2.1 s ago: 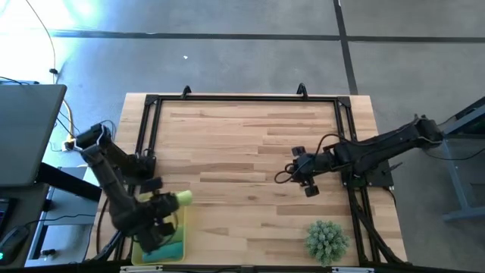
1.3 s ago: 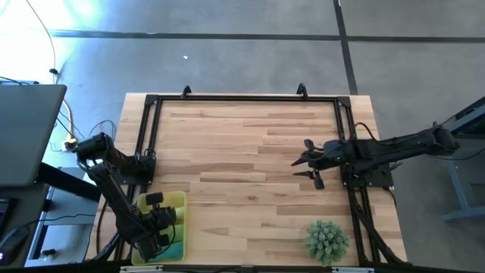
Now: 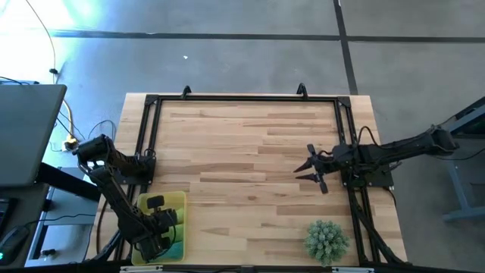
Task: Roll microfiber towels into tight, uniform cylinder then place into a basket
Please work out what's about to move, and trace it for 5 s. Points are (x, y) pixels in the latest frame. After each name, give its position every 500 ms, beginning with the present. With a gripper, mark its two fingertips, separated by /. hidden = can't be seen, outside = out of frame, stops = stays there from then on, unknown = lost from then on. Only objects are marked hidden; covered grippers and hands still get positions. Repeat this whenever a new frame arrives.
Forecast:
light green rolled towel: (164, 218) (167, 218) (170, 219) (174, 218) stops
yellow plastic basket: (160, 227) (162, 228) (165, 228) (168, 227) stops
robot's left gripper: (170, 219)/(170, 221) (169, 220)/(170, 222) (176, 220)/(176, 222) (181, 214)/(182, 219) (179, 215)/(181, 225) (175, 211)/(176, 225) (217, 194)/(215, 207) (226, 189)/(221, 203) (200, 163)/(201, 177) (198, 167)/(196, 180) (198, 167)/(197, 180)

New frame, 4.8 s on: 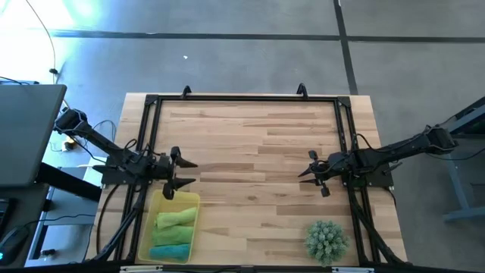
robot's left gripper: (198, 167)/(196, 180) (198, 167)/(196, 180) (190, 159)/(187, 171) (187, 144)/(186, 155) (182, 129)/(183, 139) (175, 121)/(177, 130) stops
robot's right gripper: (299, 181)/(297, 177) (299, 181)/(297, 177) (299, 181)/(297, 177) (302, 176)/(301, 172) (302, 154)/(302, 150) (306, 135)/(308, 132) (309, 130)/(311, 126) stops

